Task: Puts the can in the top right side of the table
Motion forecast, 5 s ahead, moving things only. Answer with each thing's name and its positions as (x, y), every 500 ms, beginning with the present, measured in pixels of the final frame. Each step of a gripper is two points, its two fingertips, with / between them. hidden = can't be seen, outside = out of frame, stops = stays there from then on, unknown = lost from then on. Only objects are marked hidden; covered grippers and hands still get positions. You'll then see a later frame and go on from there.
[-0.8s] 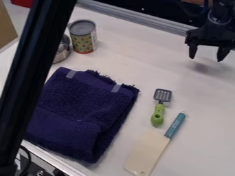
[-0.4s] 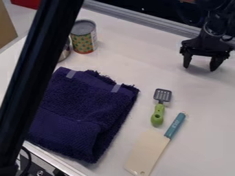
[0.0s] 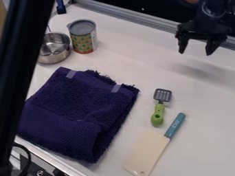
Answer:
yellow and green patterned can: (83, 36) (83, 36) (83, 36) (83, 36) (83, 36) (83, 36) (83, 36) (84, 37) (89, 40) (106, 43) (124, 47)
black robot gripper: (181, 53)/(208, 55) (139, 29)/(166, 26) (83, 15)/(107, 6) (65, 13)/(85, 3) (57, 16)/(74, 5) (51, 21)/(65, 8) (58, 29)/(72, 16) (66, 34)/(80, 21) (70, 38)/(84, 25) (88, 39)/(100, 28) (107, 42)/(117, 30)

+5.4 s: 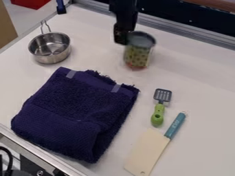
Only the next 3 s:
yellow and green patterned can: (139, 50) (160, 52) (169, 55) (177, 56) (186, 56) (190, 57) (191, 56)
black robot gripper: (122, 44)/(130, 32) (142, 51)/(150, 37) (151, 56)/(159, 41) (159, 56)/(167, 41) (168, 55)/(176, 40) (169, 50)/(177, 35) (149, 36)/(156, 23)

